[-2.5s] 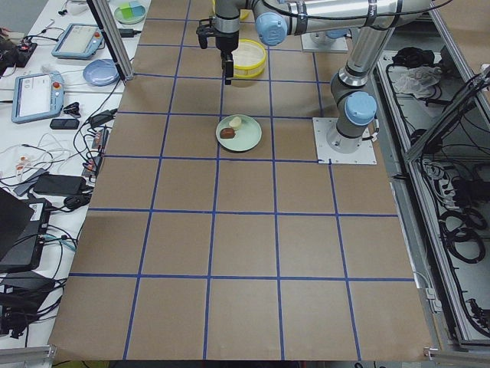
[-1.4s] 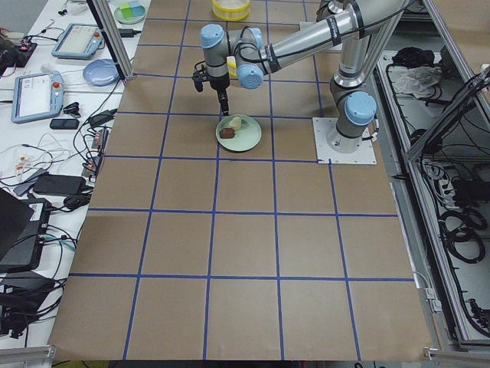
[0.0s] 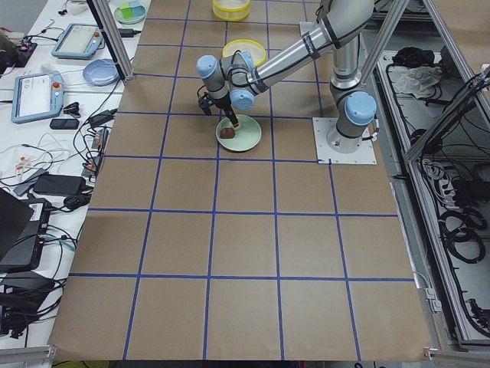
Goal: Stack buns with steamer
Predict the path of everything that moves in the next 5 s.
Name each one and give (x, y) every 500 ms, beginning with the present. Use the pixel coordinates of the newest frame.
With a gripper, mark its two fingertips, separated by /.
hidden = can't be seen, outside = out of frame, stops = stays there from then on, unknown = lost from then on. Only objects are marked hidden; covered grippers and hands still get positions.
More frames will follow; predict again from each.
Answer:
pale cream bun: (236, 123) (236, 123) (233, 118) (226, 98) (230, 63) (231, 55) (233, 57) (234, 58) hidden hidden hidden
yellow steamer basket: (231, 7) (231, 7) (231, 7) (231, 7) (231, 7) (231, 7) (230, 6) (229, 6) (225, 12) (224, 20) (230, 35)
robot's left gripper: (237, 126)/(229, 113) (238, 126)/(233, 118) (234, 122)/(233, 120) (227, 98)/(226, 97) (230, 60)/(229, 60) (234, 57)/(234, 56) (238, 59)/(235, 52) (235, 56)/(229, 43) (215, 80)/(212, 67) (206, 115)/(205, 101) (209, 131)/(208, 116)
robot's right gripper: outside outside (230, 7)/outside (232, 1)/outside outside (234, 1)/outside outside outside outside (222, 14)/(223, 13) (231, 28)/(231, 27)

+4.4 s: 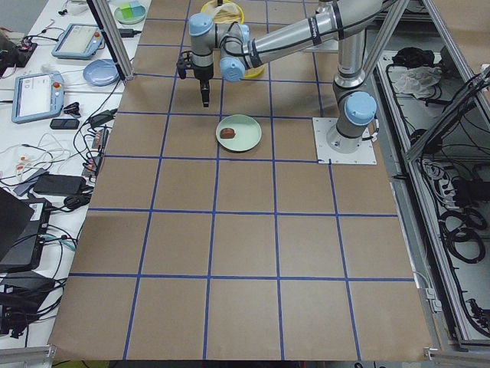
brown bun: (227, 133) (227, 133) (227, 133) (227, 133) (227, 133) (227, 133) (227, 132) (226, 129) (224, 126) (224, 123) (224, 120)
yellow steamer basket: (222, 16) (228, 31) (234, 38) (239, 40) (241, 41) stops
robot's left gripper: (207, 106)/(206, 92) (208, 129)/(207, 113) (214, 137)/(212, 121) (224, 135)/(220, 120) (231, 134)/(226, 118) (232, 133)/(229, 125) (232, 132)/(231, 128) (229, 128)/(228, 128) (227, 124)/(227, 123) (228, 117)/(228, 117) (229, 115)/(228, 114)
robot's right gripper: (223, 8)/(223, 7) (228, 26)/(228, 25) (236, 29)/(236, 28) (238, 29)/(237, 28) (234, 34)/(234, 33) stops

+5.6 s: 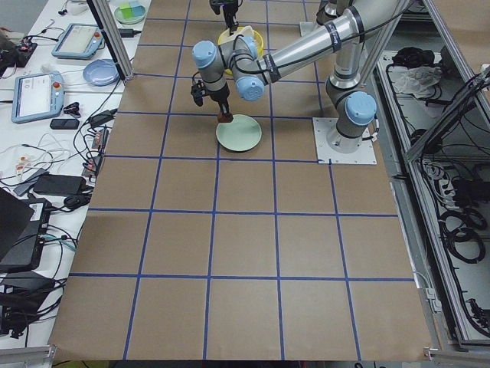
brown bun: (225, 117) (225, 117) (224, 116) (225, 100) (225, 85) (229, 76) (232, 69) (233, 67) (234, 65) (237, 58) (240, 48)
robot's left gripper: (229, 115)/(228, 114) (228, 115)/(228, 114) (228, 114)/(228, 113) (227, 106)/(227, 106) (229, 82)/(229, 81) (231, 72)/(231, 71) (238, 66)/(238, 65) (238, 62)/(238, 61) (239, 63)/(239, 62) (240, 59)/(240, 59) (244, 46)/(243, 45)
robot's right gripper: (234, 37)/(233, 36) (232, 34)/(231, 34) (231, 34)/(230, 33) (229, 36)/(228, 35) (229, 36)/(228, 35) (230, 37)/(229, 36) (231, 38)/(230, 37) (232, 38)/(231, 36) (236, 35)/(228, 27) (235, 5)/outside outside

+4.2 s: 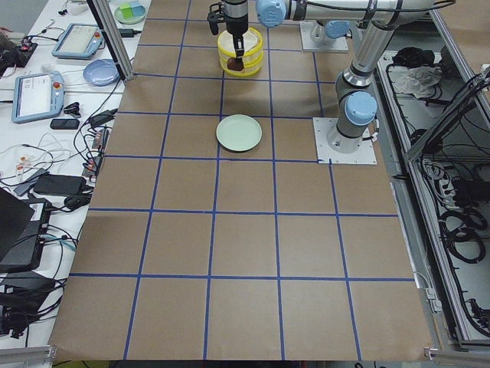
brown bun: (235, 64) (239, 53) (239, 47) (237, 44) (238, 45) stops
robot's left gripper: (239, 63)/(239, 62) (243, 53)/(243, 53) (240, 40)/(240, 40) (240, 42)/(240, 41) (242, 45)/(242, 44) (245, 46)/(241, 35) (234, 48)/(230, 34) (222, 53)/(222, 39) (229, 54)/(228, 39) (235, 51)/(234, 36) (236, 53)/(235, 38)
robot's right gripper: (236, 24)/(228, 15) outside outside outside outside outside stops

